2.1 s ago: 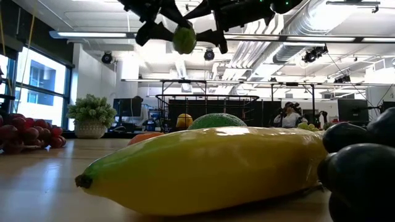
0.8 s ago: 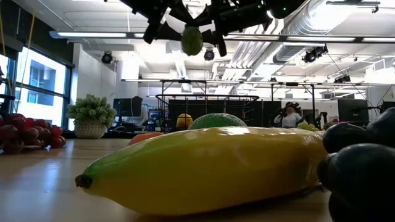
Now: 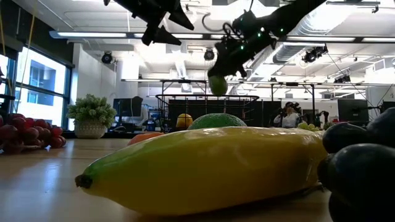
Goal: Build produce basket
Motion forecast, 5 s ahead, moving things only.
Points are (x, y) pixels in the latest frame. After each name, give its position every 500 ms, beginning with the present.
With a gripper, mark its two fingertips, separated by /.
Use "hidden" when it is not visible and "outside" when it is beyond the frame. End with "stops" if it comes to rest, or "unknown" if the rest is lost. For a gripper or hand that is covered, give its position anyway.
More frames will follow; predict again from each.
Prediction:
green lime: (218, 84) (227, 109) hidden hidden hidden hidden hidden hidden hidden hidden hidden
robot's left gripper: (182, 43)/(193, 29) (179, 46)/(190, 36) (178, 49)/(188, 38) (171, 51)/(181, 39) (144, 55)/(155, 41) (118, 59)/(126, 44) (84, 68)/(82, 53) (30, 55)/(19, 23) outside outside outside
robot's right gripper: (208, 77)/(212, 80) (214, 104)/(219, 104) (220, 110)/(227, 109) (223, 101)/(232, 102) (225, 77)/(235, 82) (227, 71)/(241, 81) (227, 59)/(245, 74) (235, 54)/(255, 69) (234, 54)/(255, 69) (238, 57)/(259, 71) (239, 57)/(259, 71)

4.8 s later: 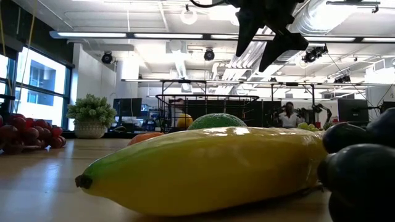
orange-yellow mango: hidden hidden hidden hidden (7, 25) (85, 11) (146, 22) (177, 36) (202, 49) (211, 67) (215, 85)
robot's left gripper: outside outside outside outside outside (79, 29)/(73, 11) (142, 40)/(147, 33) (182, 43)/(187, 35) (203, 59)/(208, 52) (207, 100)/(214, 95) (204, 109)/(212, 103)
robot's right gripper: (239, 57)/(259, 71) (239, 56)/(259, 71) (238, 56)/(259, 71) (239, 56)/(259, 71) (237, 59)/(257, 71) (242, 65)/(262, 72) (245, 70)/(265, 75) (251, 65)/(270, 69) (257, 72)/(275, 74) (261, 75)/(279, 76) (260, 76)/(278, 77)

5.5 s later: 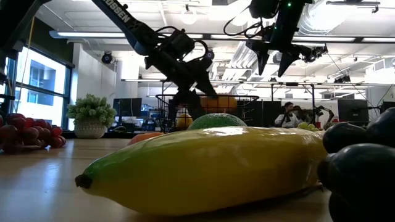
orange-yellow mango: (218, 104) (222, 108) (225, 112) (228, 115) stops
dark avocado: hidden hidden hidden hidden hidden hidden hidden hidden (372, 121) (305, 81) (271, 64)
robot's left gripper: (208, 106)/(216, 98) (211, 97)/(222, 86) (211, 84)/(217, 71) (200, 76)/(205, 64) (194, 57)/(197, 45) (192, 59)/(195, 49) (190, 61)/(194, 50) (178, 69)/(183, 62) (163, 76)/(168, 68) (163, 75)/(166, 65) (171, 66)/(169, 51)
robot's right gripper: (260, 76)/(277, 77) (259, 76)/(276, 78) (261, 74)/(280, 77) (280, 79)/(304, 81) (326, 93)/(357, 90) (382, 115)/outside outside outside (380, 125)/outside (299, 86)/(313, 88) (234, 67)/(243, 73)

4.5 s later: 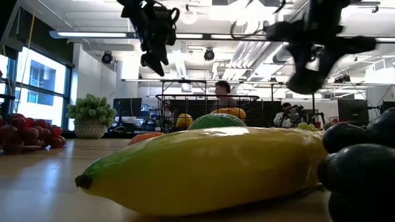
dark avocado: (305, 81) (271, 64) (238, 47) (211, 33) (210, 33) (208, 33) (200, 49) (186, 76) (180, 95) (178, 115) (177, 125)
robot's left gripper: (163, 75)/(166, 65) (171, 66)/(169, 51) (189, 53)/(187, 37) (204, 42)/(204, 23) (212, 35)/(213, 17) (213, 32)/(213, 23) (201, 52)/(203, 47) (184, 80)/(187, 79) (183, 95)/(186, 95) (182, 102)/(186, 101) (180, 92)/(185, 91)
robot's right gripper: (299, 86)/(313, 88) (234, 67)/(243, 73) (214, 48)/(219, 55) (207, 35)/(211, 42) (205, 28)/(208, 36) (206, 29)/(210, 38) (209, 35)/(216, 47) (214, 43)/(223, 54) (216, 46)/(225, 56) (216, 47)/(226, 57) (226, 52)/(236, 62)

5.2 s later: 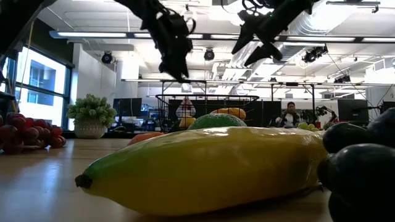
green cucumber: hidden hidden hidden hidden hidden hidden hidden (284, 84) (241, 75) (200, 65) (186, 78)
robot's left gripper: (183, 82)/(188, 77) (181, 75)/(185, 67) (180, 69)/(183, 58) (172, 47)/(171, 32) (170, 36)/(167, 18) (170, 35)/(166, 16) (169, 39)/(166, 22) (167, 47)/(169, 39) (153, 35)/(160, 33) (145, 29)/(153, 27) (143, 33)/(153, 30)
robot's right gripper: (232, 54)/(243, 65) (248, 59)/(261, 71) (275, 53)/(290, 68) (315, 47)/(337, 64) (393, 88)/outside outside outside (291, 88)/(297, 91) (218, 69)/(222, 71) (189, 48)/(191, 50) (181, 66)/(184, 68)

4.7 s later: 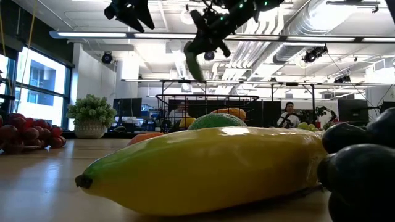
green cucumber: (193, 62) (182, 89) (180, 110) (176, 114) (172, 119) stops
robot's left gripper: (144, 32)/(153, 29) (142, 34)/(152, 30) (141, 34)/(151, 32) (142, 33)/(149, 33) (138, 38)/(144, 38) (125, 48)/(132, 42) (85, 60)/(95, 51) (25, 54)/(36, 41) outside outside outside
robot's right gripper: (188, 51)/(190, 54) (178, 78)/(181, 80) (177, 95)/(180, 97) (175, 97)/(184, 105) (177, 87)/(187, 96) (193, 78)/(204, 86) (205, 63)/(214, 70) (214, 71)/(223, 77) (211, 68)/(220, 75) (209, 64)/(218, 71) (212, 66)/(222, 73)

